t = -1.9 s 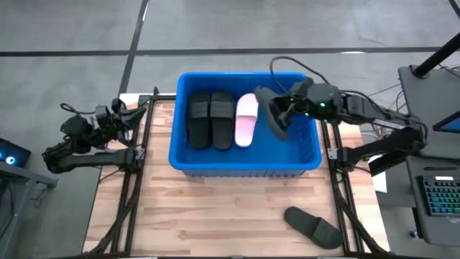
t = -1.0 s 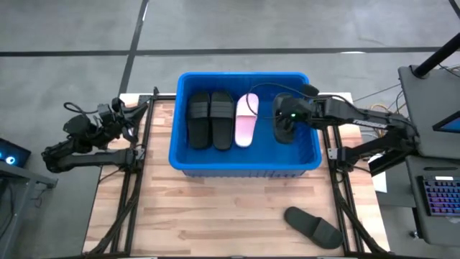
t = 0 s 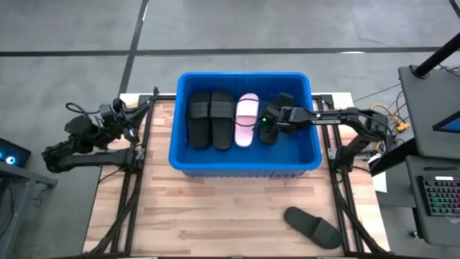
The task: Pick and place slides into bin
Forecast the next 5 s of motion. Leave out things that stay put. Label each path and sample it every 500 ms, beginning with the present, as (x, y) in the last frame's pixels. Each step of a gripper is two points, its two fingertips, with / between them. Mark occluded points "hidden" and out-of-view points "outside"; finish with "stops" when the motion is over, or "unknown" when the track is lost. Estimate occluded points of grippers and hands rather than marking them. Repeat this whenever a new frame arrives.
robot's right gripper: (273, 109)/(273, 108) (271, 109)/(271, 109) (269, 110)/(269, 110) (265, 110)/(268, 105) (264, 114)/(267, 107) (267, 120)/(270, 113) (264, 116)/(267, 109) (265, 107)/(270, 100) (270, 111)/(277, 108) (273, 138)/(282, 137) (274, 178)/(285, 179)

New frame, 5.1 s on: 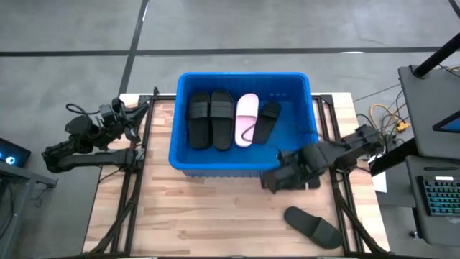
large black slide sandal: (314, 228) (314, 228) (314, 228) (314, 228) (314, 228) (314, 228) (314, 230) (306, 229) (292, 231) (276, 224) (261, 216)
robot's right gripper: (275, 186)/(285, 186) (289, 217)/(298, 217) (304, 231)/(311, 230) (305, 229)/(316, 229) (313, 226)/(322, 226) (321, 225)/(330, 226) (324, 228)/(329, 228) (319, 232)/(319, 232) (295, 225)/(295, 225) (272, 214)/(272, 214) (256, 202)/(257, 202)

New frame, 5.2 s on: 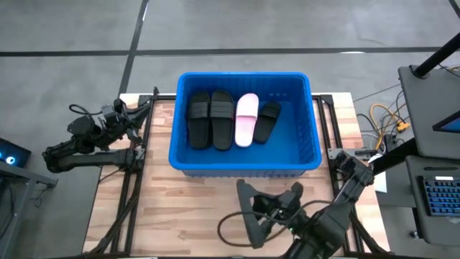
large black slide sandal: (254, 213) (273, 185) (290, 138) (295, 119) (291, 113) (285, 112) (278, 110) (273, 112) (268, 113) stops
robot's right gripper: (256, 194)/(256, 194) (273, 164)/(273, 164) (293, 120)/(293, 120) (301, 95)/(302, 95) (298, 96)/(299, 96) (282, 98)/(282, 98) (273, 98)/(273, 97) (262, 103)/(263, 103) (261, 103)/(261, 103) (258, 108)/(259, 103) (257, 106)/(258, 98)

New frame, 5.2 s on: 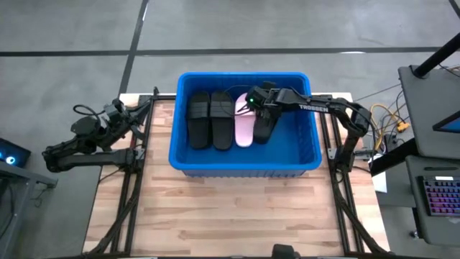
robot's right gripper: (259, 106)/(261, 98) (258, 112)/(260, 104) (257, 110)/(259, 102) (256, 110)/(258, 102) (243, 110)/(246, 103) (244, 101)/(244, 96) (281, 120)/(281, 119) (301, 132)/(301, 132) (316, 139)/(316, 139) (312, 140)/(312, 140) (303, 142)/(303, 142)

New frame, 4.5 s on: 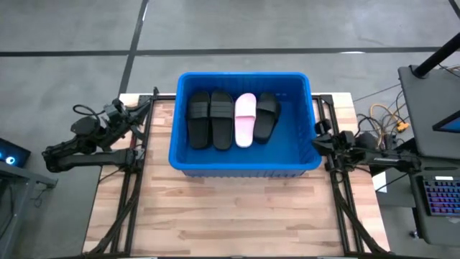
robot's left gripper: (157, 105)/(157, 105) (157, 105)/(157, 105) (166, 125)/(166, 125) (174, 134)/(174, 134) (180, 141)/(180, 141) stops
robot's right gripper: (312, 140)/(312, 140) (303, 142)/(303, 142) (302, 142)/(302, 142) stops

